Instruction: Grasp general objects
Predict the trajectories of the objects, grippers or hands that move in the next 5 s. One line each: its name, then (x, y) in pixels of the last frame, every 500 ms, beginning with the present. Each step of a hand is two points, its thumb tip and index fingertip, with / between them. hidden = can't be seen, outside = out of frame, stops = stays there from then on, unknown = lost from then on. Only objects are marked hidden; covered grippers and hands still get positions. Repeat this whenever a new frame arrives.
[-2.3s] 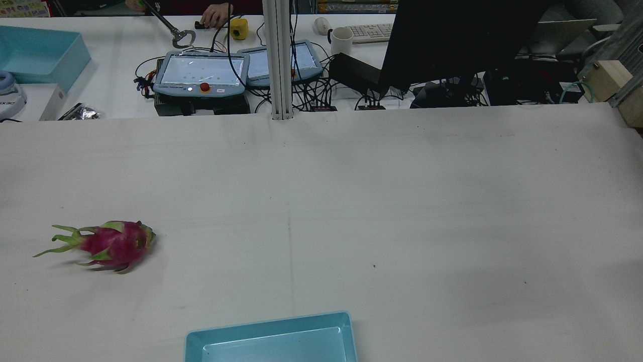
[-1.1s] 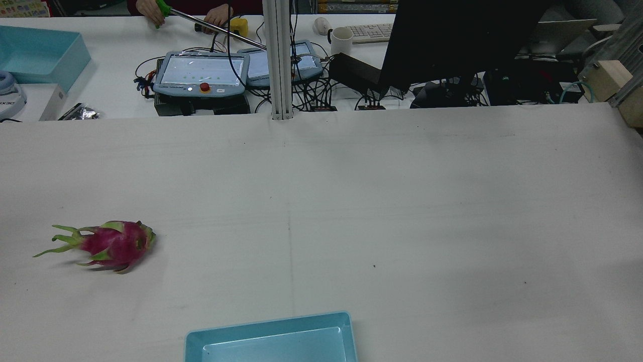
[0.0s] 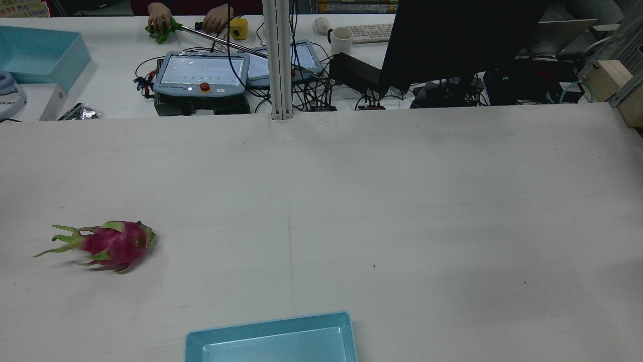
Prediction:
human hand on the left: (171, 21)/(166, 30) (181, 17)/(176, 25) (189, 14)/(185, 21) stops

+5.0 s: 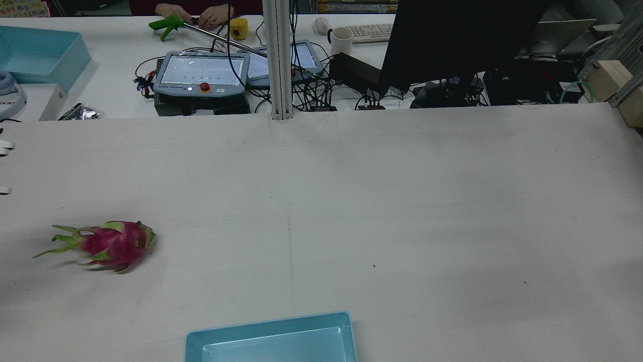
white five-fingered robot hand: outside (22, 259)/(80, 141) (44, 256)/(92, 139) (66, 267)/(110, 150) (81, 278)/(125, 161) (90, 276)/(129, 165) (99, 277)/(132, 171) (103, 278)/(132, 175) (107, 279)/(135, 180) (113, 280)/(140, 187) (118, 281)/(145, 193)

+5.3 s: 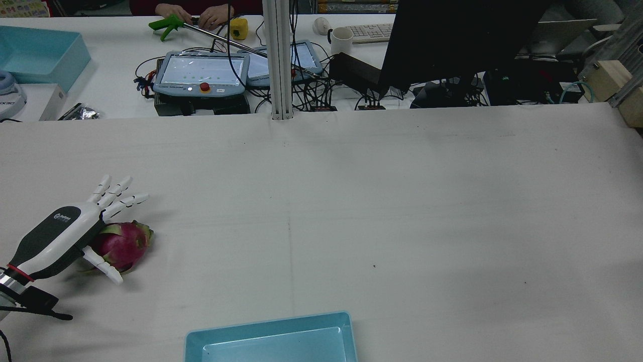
pink dragon fruit: (111, 246) (111, 246) (111, 248) (110, 249) (110, 249) (109, 250) (106, 250) (109, 245) (115, 238) (128, 235) (175, 255)
white five-fingered robot hand: (121, 282)/(148, 196) (116, 285)/(150, 192) (114, 290)/(148, 198) (114, 293)/(145, 212) (114, 292)/(139, 219) (118, 285)/(134, 223) (121, 269)/(128, 223) (126, 263)/(128, 218) (134, 258)/(133, 209) (150, 257)/(148, 202) (191, 277)/(201, 222)

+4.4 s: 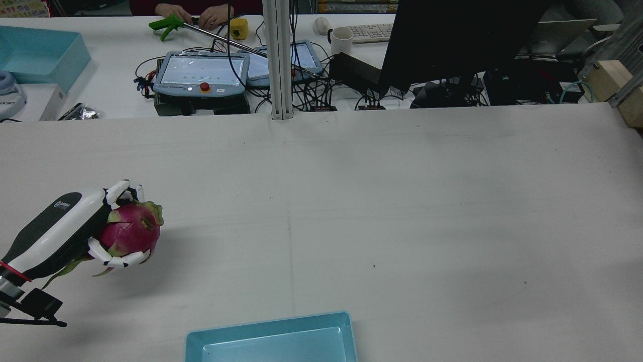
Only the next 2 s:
pink dragon fruit: (123, 233) (170, 251) (212, 288) (253, 327) (291, 361)
white five-fingered robot hand: (145, 254)/(142, 200) (187, 274)/(195, 218) (224, 304)/(241, 255) (262, 334)/(287, 293) (296, 361)/(330, 328)

